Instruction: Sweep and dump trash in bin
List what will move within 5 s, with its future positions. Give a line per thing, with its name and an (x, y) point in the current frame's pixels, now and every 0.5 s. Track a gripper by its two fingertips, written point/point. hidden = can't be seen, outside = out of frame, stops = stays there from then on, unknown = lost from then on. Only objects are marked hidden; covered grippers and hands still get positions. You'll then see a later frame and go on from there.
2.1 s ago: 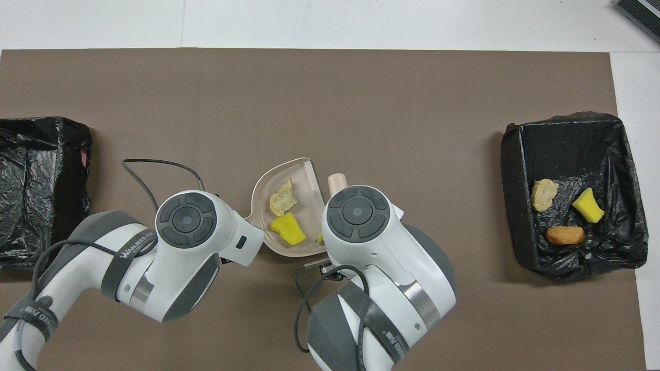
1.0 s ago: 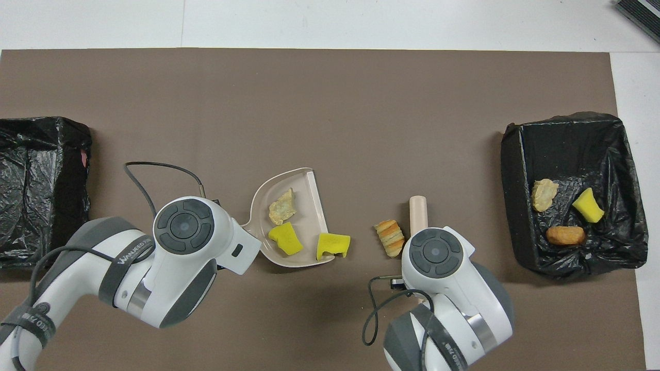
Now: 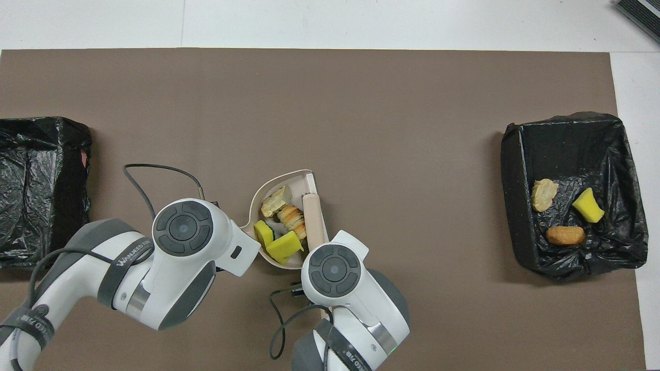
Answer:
beige dustpan: (273, 222) (264, 216) (242, 211) (196, 204) (130, 198) (22, 189) hidden hidden hidden hidden hidden
beige hand brush: (321, 258) (327, 257) (333, 265) (335, 286) (320, 299) (303, 310) stops
pale bread piece: (274, 201) (260, 200) (232, 196) (180, 190) (145, 187) hidden hidden hidden (26, 185) (35, 184) (35, 184)
yellow sponge piece: (265, 234) (257, 231) (235, 227) (185, 222) (153, 218) hidden hidden hidden hidden hidden hidden
yellow sponge piece: (285, 246) (283, 242) (266, 237) (219, 227) (154, 217) (35, 209) hidden (11, 221) (15, 214) (16, 208) (16, 208)
orange striped pastry: (293, 220) (280, 217) (255, 212) (205, 203) (141, 195) (24, 186) hidden (5, 192) (4, 162) stops
robot's left gripper: (224, 243)/(222, 230) (219, 244)/(215, 232) (192, 248)/(185, 237) (121, 257)/(112, 246) outside outside outside outside outside outside outside
robot's right gripper: (322, 285)/(311, 287) (336, 279)/(324, 282) (351, 299)/(339, 302) (342, 323)/(329, 325) (310, 345)/(299, 346) (308, 344)/(297, 345) (310, 345)/(298, 345) (311, 344)/(298, 345) (323, 333)/(285, 334) (376, 285)/(332, 277) (474, 237)/(425, 229)

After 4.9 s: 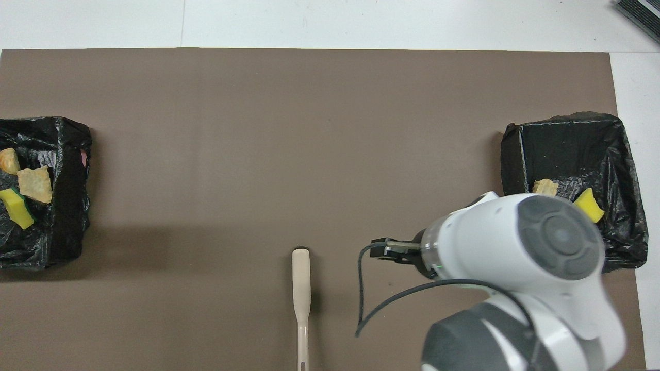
beige dustpan: hidden hidden (2, 231) hidden (0, 229) (22, 166) (147, 116) (224, 117) (284, 136) (315, 158) (317, 161)
orange striped pastry: (5, 162) (5, 162) (5, 162) (21, 157) (24, 156) hidden hidden hidden (24, 156) stops
robot's left gripper: outside outside outside outside outside outside (125, 170)/(108, 164) (258, 176)/(242, 174) (308, 192)/(294, 191) (313, 204)/(301, 203) (304, 190)/(264, 187)
robot's right gripper: (447, 253)/(399, 245) (546, 208)/(493, 199) (600, 180)/(542, 170) (610, 178)/(551, 167) (609, 181)/(550, 171) (608, 182)/(549, 172) (607, 184)/(547, 174) (598, 183)/(538, 175) (604, 182)/(545, 173) stops

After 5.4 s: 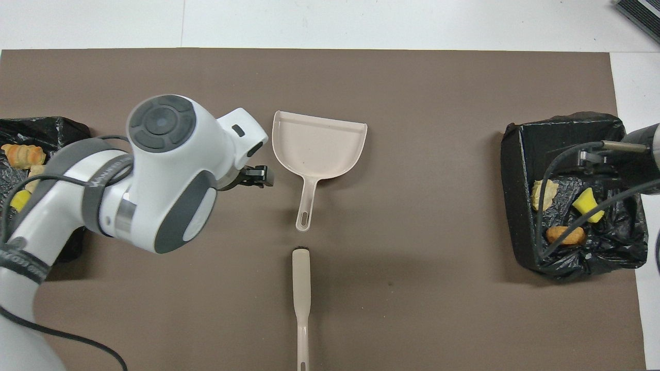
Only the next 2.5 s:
robot's left gripper: (244, 184)/(200, 181) (166, 202)/(119, 200) (107, 200)/(60, 203) (59, 188)/(2, 190) (33, 191)/outside (45, 187)/outside

